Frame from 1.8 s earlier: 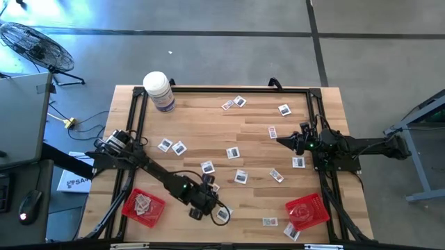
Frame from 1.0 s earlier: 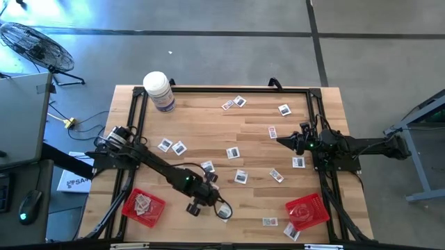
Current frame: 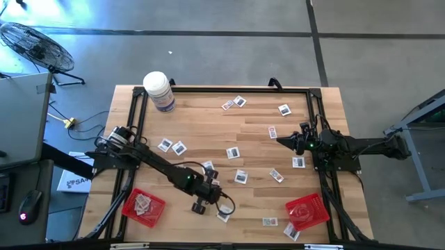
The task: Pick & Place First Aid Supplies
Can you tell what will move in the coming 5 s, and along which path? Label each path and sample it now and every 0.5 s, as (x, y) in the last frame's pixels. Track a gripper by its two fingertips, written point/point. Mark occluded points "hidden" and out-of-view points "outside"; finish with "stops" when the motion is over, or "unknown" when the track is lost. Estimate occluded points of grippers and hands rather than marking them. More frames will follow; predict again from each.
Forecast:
robot's left gripper: (214, 193)/(214, 193) (218, 191)/(217, 195) (220, 188)/(220, 192) (217, 187)/(217, 191) (214, 187)/(214, 191) (212, 185)/(212, 190) (208, 183)/(208, 188) (205, 182)/(206, 186) (206, 183)/(206, 183) (192, 186)/(192, 186) (140, 208)/(140, 208)

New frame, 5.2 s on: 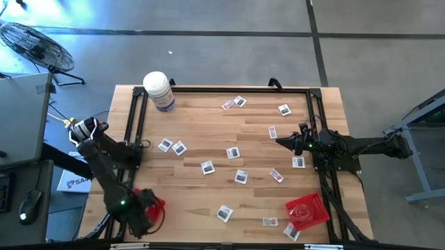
square white wipe packet: (225, 213) (225, 213) (225, 213) (225, 213) (225, 213) (226, 214) (226, 214) (223, 203) (220, 195) stops
robot's left gripper: (133, 209)/(133, 209) (134, 201)/(134, 201) (140, 204)/(141, 210) (195, 206)/(194, 213) (217, 202)/(218, 208) (220, 207)/(221, 213) (221, 202)/(222, 208) (216, 187)/(217, 193) (219, 185)/(220, 191) (215, 184)/(218, 189) (217, 188)/(220, 193)

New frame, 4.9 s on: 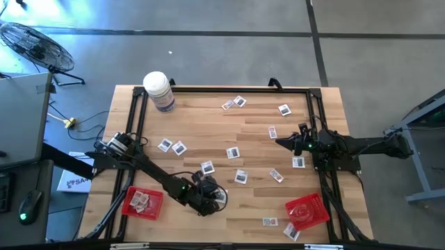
square white wipe packet: (221, 196) (222, 194) (217, 193) (215, 192) (216, 192) (217, 192) (216, 191) (215, 190) (214, 189) (213, 187) hidden
robot's left gripper: (216, 187)/(219, 192) (218, 188)/(218, 189) (216, 184)/(216, 184) (215, 185)/(215, 186) (217, 184)/(219, 189) (216, 182)/(219, 187) (217, 181)/(220, 186) (215, 181)/(217, 184) (216, 181)/(216, 181) (216, 173)/(216, 173) (210, 165)/(210, 165)
robot's right gripper: (275, 141)/(275, 140) (275, 141)/(275, 140) (275, 141)/(275, 140) (275, 141)/(275, 140) (275, 141)/(275, 141) (275, 141)/(275, 141) (275, 141)/(275, 141) (275, 141)/(275, 141) (277, 132)/(277, 132) (272, 131)/(273, 130) (246, 147)/(247, 145)

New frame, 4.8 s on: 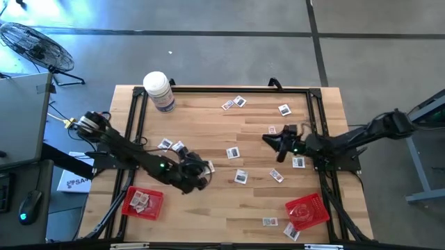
square white wipe packet: hidden hidden hidden (209, 163) (213, 161) (215, 161) (215, 162) (217, 166) (256, 187) (284, 202) hidden
robot's left gripper: (208, 163)/(208, 163) (209, 166)/(209, 166) (210, 157)/(210, 157) (209, 158)/(209, 158) (213, 159)/(213, 159) (217, 157)/(217, 157) (215, 150)/(217, 155) (207, 160)/(209, 169) (203, 165)/(205, 174) stops
robot's right gripper: (261, 139)/(261, 137) (227, 147)/(228, 145) (214, 168)/(214, 166) (214, 165)/(216, 161) (213, 164)/(215, 160) (213, 162)/(214, 161) (215, 163)/(215, 163) (218, 168)/(218, 168) (254, 184)/(254, 184) (300, 206)/(300, 206) (310, 212)/(311, 211)

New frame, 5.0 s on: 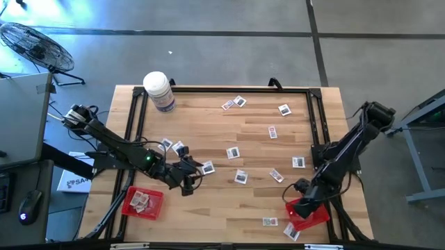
robot's right gripper: (310, 212)/(311, 211) (310, 212)/(313, 210) (284, 177)/(286, 174) (288, 161)/(290, 158) (289, 166)/(293, 164) (292, 166)/(295, 164) (292, 165)/(294, 164) (294, 162)/(294, 162) (290, 178)/(290, 178) (304, 209)/(304, 209) (299, 212)/(299, 211)

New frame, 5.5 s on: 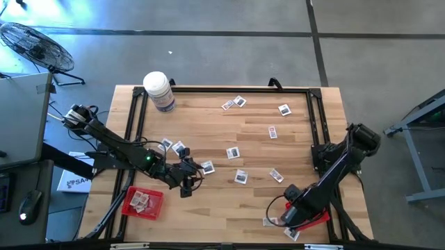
square white wipe packet: (292, 232) hidden hidden hidden hidden hidden hidden hidden (281, 234) stops
robot's right gripper: (302, 210)/(305, 206) (268, 229)/(269, 225) (276, 239)/(277, 234) (283, 239)/(282, 232) (284, 235)/(283, 229) (284, 230)/(283, 229) (269, 233)/(269, 233) (278, 242)/(277, 237) (286, 246)/(284, 240) (284, 239)/(283, 235) (284, 237)/(284, 236)

